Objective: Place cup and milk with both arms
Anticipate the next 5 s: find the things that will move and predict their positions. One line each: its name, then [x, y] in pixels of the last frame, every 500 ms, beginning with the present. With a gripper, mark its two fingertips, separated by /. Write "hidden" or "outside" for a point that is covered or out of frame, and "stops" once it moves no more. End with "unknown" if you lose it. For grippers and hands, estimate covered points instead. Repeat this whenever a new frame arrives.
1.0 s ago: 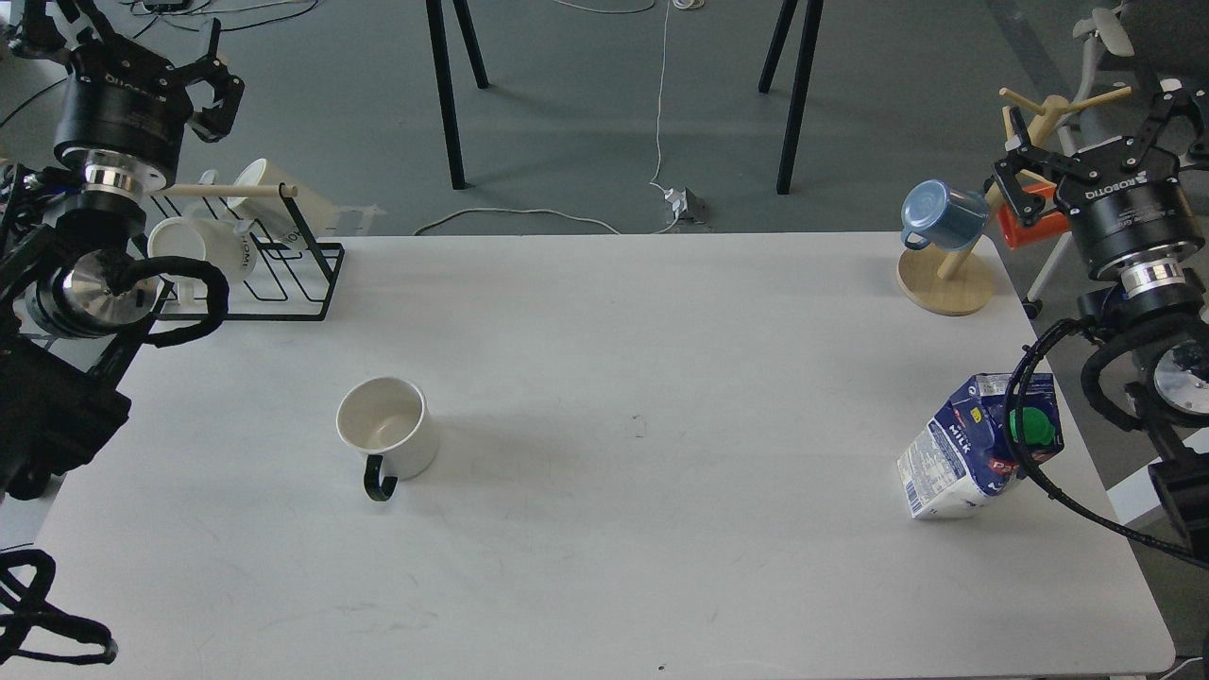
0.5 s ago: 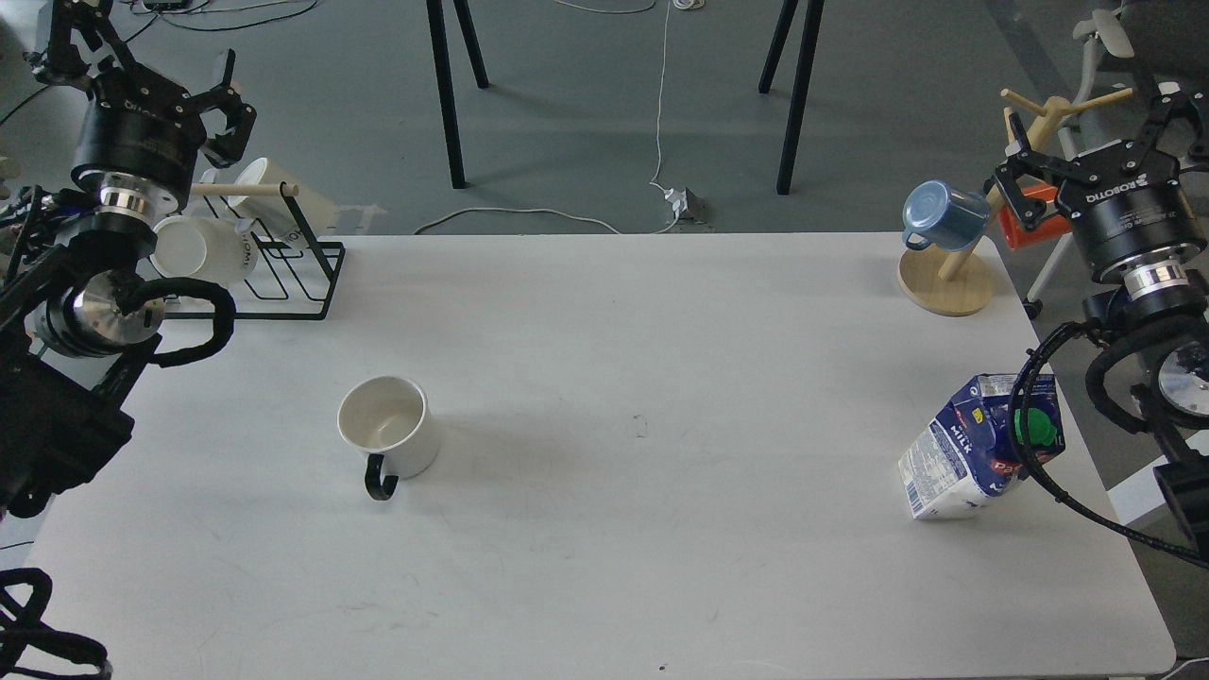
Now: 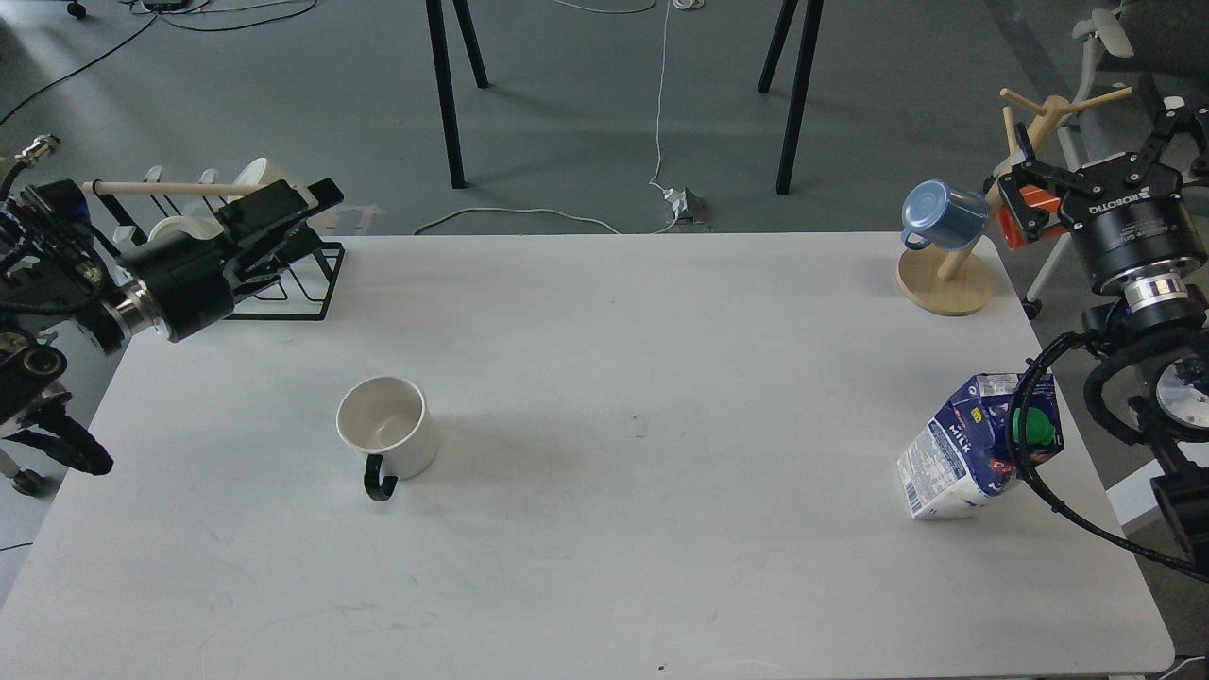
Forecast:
white mug with black handle: [387, 433] [387, 433] [391, 429] [444, 410] [632, 378] [664, 424] [693, 468] stops
robot's left gripper: [338, 215]/[316, 256] [347, 393]/[304, 356] [359, 396]/[354, 391] [401, 375]/[398, 372] [622, 354]/[618, 351] [682, 425]/[674, 417] [675, 438]/[646, 407] [606, 184]/[553, 201] outside/[350, 83] [189, 23]/[282, 91] [170, 27]/[263, 96]
robot's right gripper: [1133, 95]/[1021, 135] [1159, 120]/[1045, 155] [1164, 129]/[1051, 162] [1167, 126]/[1053, 159] outside/[1115, 91] outside/[1112, 63] outside/[1112, 66] outside/[1157, 211] [1187, 501]/[1082, 512] [1040, 548]/[951, 562] [1031, 493]/[943, 507]

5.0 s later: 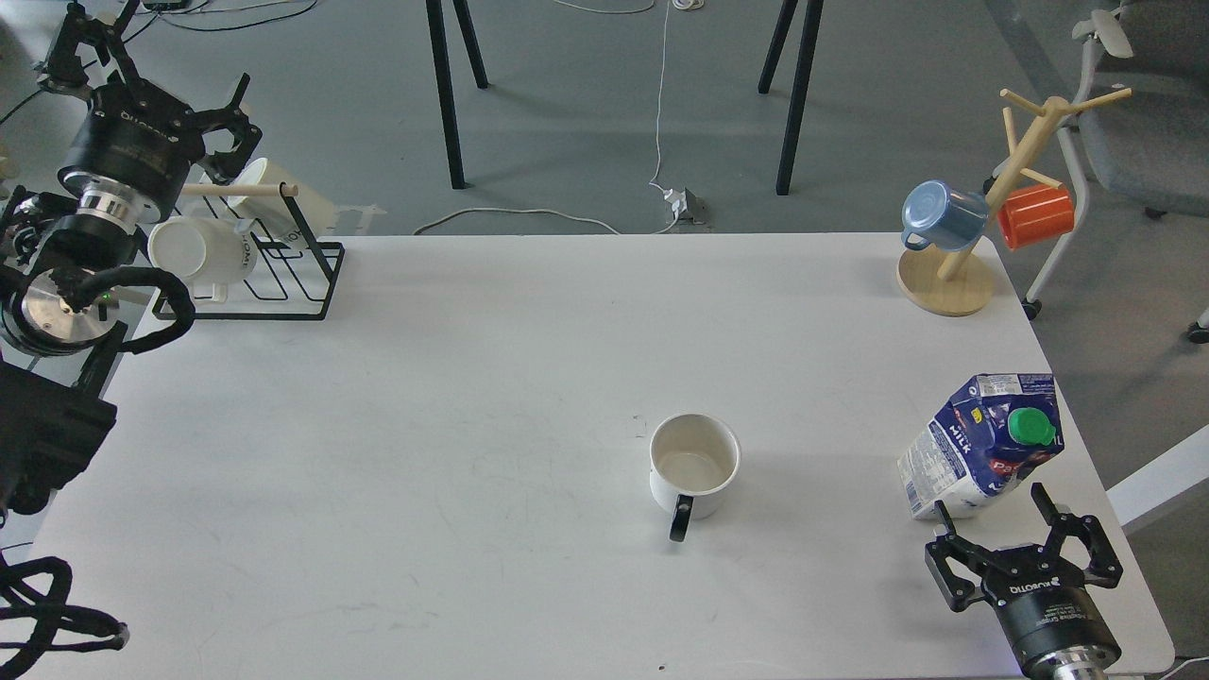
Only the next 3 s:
blue and white milk carton with green cap: [979, 446] [979, 446] [918, 426] [812, 419] [773, 436] stops
robot's left gripper: [170, 27]/[263, 96] [138, 22]/[234, 92] [139, 33]/[233, 103] [139, 37]/[230, 109] [133, 37]/[225, 108] [138, 48]/[228, 119] [139, 47]/[231, 116]
robot's right gripper: [1031, 494]/[943, 508] [1020, 459]/[947, 471] [982, 421]/[943, 428] [837, 408]/[798, 420] [814, 436]/[742, 462] [846, 473]/[769, 501] [1054, 436]/[961, 470]

